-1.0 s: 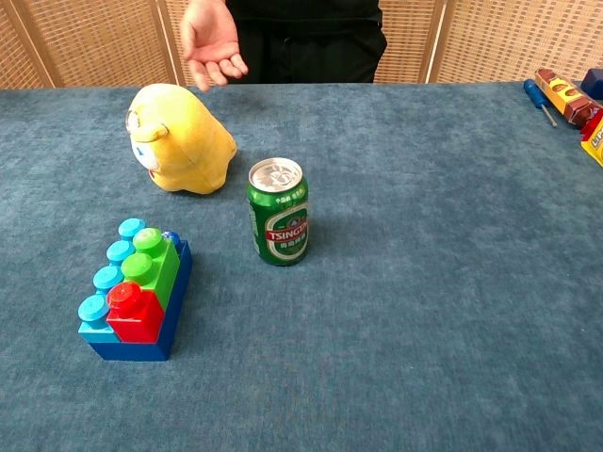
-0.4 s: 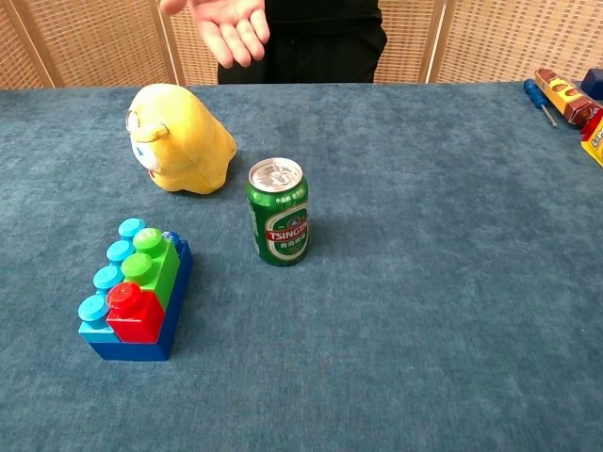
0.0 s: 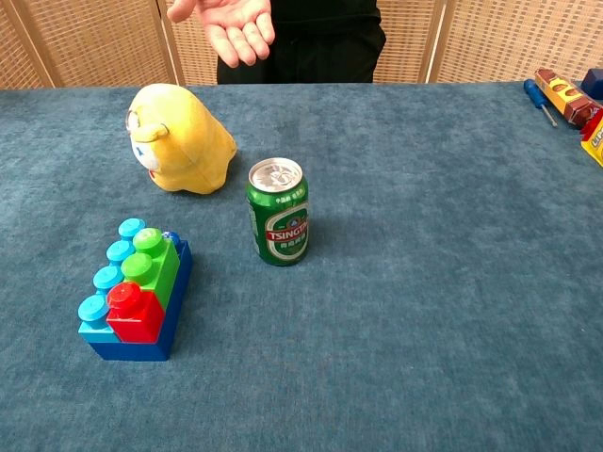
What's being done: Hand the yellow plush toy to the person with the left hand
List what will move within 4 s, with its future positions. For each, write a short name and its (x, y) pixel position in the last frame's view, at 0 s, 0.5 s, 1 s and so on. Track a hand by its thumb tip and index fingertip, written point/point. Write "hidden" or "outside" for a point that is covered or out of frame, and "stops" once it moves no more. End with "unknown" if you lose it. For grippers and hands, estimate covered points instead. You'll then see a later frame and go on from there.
yellow plush toy: (180, 139) (180, 139) (182, 139) (167, 114) (148, 58) (171, 1) (208, 0) (220, 0) (230, 0)
left hand (five-fingered robot hand): outside (122, 164)/(152, 71) (154, 173)/(175, 86) (141, 138)/(152, 58) (111, 125)/(131, 33) outside outside outside outside
hand (human hand) on the right: (172, 18)/(234, 66) (170, 9)/(230, 67) (171, 9)/(235, 64) (182, 19)/(239, 63) (193, 26)/(237, 67) (186, 17)/(220, 57) (182, 2)/(200, 36) (191, 1)/(210, 35) (200, 0)/(221, 33)

